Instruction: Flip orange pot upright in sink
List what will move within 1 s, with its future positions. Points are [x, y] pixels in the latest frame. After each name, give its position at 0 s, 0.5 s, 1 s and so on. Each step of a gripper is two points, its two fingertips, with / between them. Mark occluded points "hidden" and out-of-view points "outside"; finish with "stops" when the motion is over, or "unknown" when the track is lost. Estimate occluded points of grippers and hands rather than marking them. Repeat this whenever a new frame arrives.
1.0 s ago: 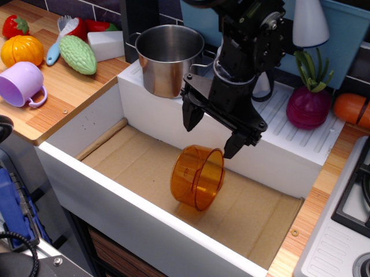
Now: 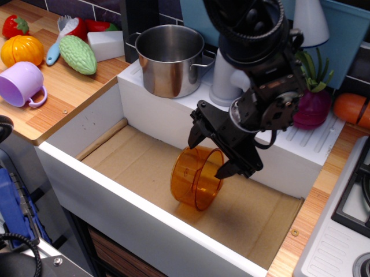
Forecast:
orange translucent pot: [197, 178] [191, 181] [184, 177]
black robot gripper: [191, 148]/[216, 177] [171, 150]/[180, 161] [137, 150]/[144, 162]

